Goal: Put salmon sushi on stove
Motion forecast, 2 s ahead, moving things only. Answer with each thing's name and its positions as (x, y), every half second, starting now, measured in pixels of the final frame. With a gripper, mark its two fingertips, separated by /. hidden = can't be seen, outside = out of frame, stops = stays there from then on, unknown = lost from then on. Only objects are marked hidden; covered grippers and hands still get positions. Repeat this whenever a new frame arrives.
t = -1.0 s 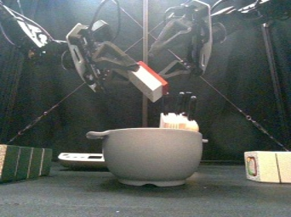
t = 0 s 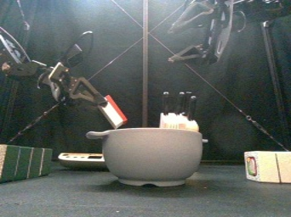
salmon sushi: (113, 112) (111, 130) (107, 143) (101, 147) (97, 148)
left gripper: (106, 103)/(101, 111) (106, 123)/(100, 130) (102, 140)/(98, 145) (100, 141)/(94, 144) (101, 135)/(91, 138)

